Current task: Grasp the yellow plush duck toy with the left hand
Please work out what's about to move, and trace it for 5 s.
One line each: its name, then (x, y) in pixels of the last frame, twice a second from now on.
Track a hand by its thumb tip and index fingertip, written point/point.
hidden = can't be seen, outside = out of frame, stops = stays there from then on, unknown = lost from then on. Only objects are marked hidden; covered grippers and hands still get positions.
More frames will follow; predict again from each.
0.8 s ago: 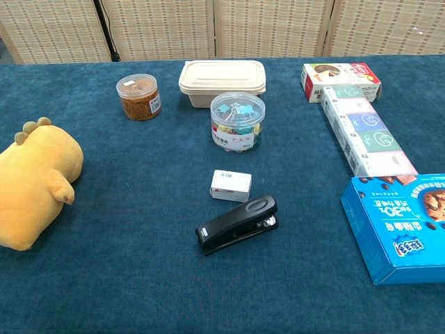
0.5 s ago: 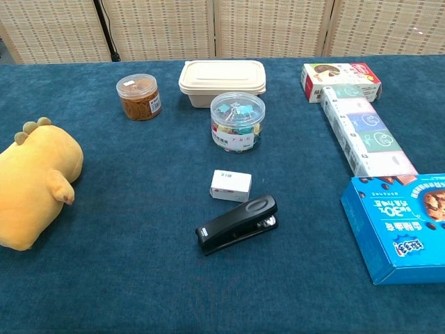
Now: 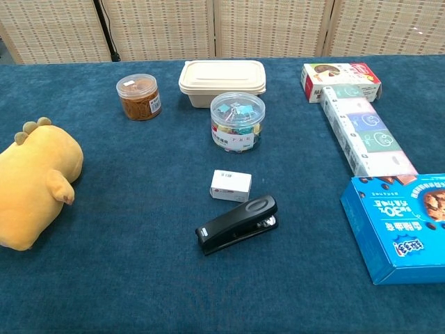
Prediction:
yellow plush toy: (32, 184) (32, 184) (32, 184) (33, 190) (34, 188) (35, 186) (35, 193) (35, 203) (31, 199) (34, 189) (34, 194)
left robot hand: outside outside (25, 200)/(67, 108) (24, 240)/(78, 146) (8, 269)/(75, 161) (1, 205)/(49, 106) (34, 212)/(76, 129) (26, 258)/(83, 164) (7, 249)/(65, 147) (1, 235)/(58, 131) (0, 261)/(66, 163)

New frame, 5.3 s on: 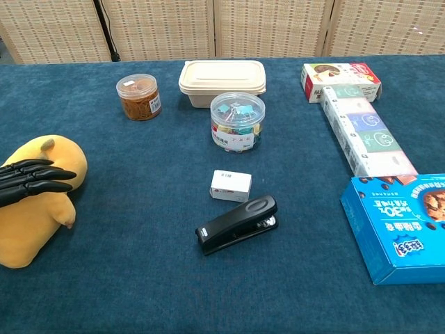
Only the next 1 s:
left robot hand: (0, 282)/(72, 188) (0, 299)/(63, 209) (0, 279)/(42, 184)

